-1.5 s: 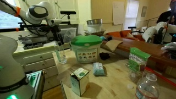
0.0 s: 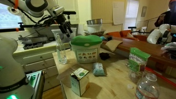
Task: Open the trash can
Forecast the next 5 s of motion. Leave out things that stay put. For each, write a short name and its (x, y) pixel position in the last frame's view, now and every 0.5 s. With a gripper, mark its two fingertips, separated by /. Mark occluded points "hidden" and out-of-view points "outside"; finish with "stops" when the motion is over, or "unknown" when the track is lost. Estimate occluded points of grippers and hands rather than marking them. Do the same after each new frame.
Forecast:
gripper: (70, 37)/(72, 33) (72, 38)/(74, 33) (74, 42)/(75, 37) (75, 43)/(76, 38) (76, 41)/(77, 35) (76, 41)/(78, 33) (74, 44)/(76, 36) (75, 45)/(76, 37) (76, 46)/(77, 36) (78, 47)/(79, 37) (80, 46)/(80, 36)

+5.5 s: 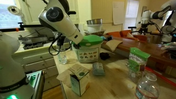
gripper: (79, 47)/(80, 37) (80, 46)/(80, 37) (80, 45)/(80, 36) (80, 42)/(79, 32) (80, 37)/(79, 28) (78, 44)/(79, 35) (78, 46)/(79, 37) (78, 45)/(80, 36) stops

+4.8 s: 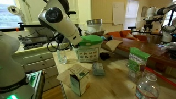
green trash can lid: (87, 40) (87, 39) (87, 37) (87, 34) (87, 31) (87, 29) (86, 27) (86, 26) (86, 25) stops
gripper: (79, 46)/(81, 36) (79, 44)/(81, 35) (80, 41)/(81, 31) (81, 38)/(80, 28) (83, 33)/(82, 25) (84, 29)/(82, 21) (84, 24)/(81, 17) (85, 22)/(82, 15) (87, 20)/(83, 13) (86, 18)/(83, 10) (86, 17)/(82, 10)

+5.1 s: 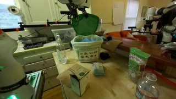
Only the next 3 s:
gripper: (86, 17)/(82, 10) (87, 17)/(83, 10) (87, 17)/(83, 10) (86, 16)/(82, 10) (86, 17)/(82, 11) (84, 16)/(81, 11) (81, 19)/(79, 14)

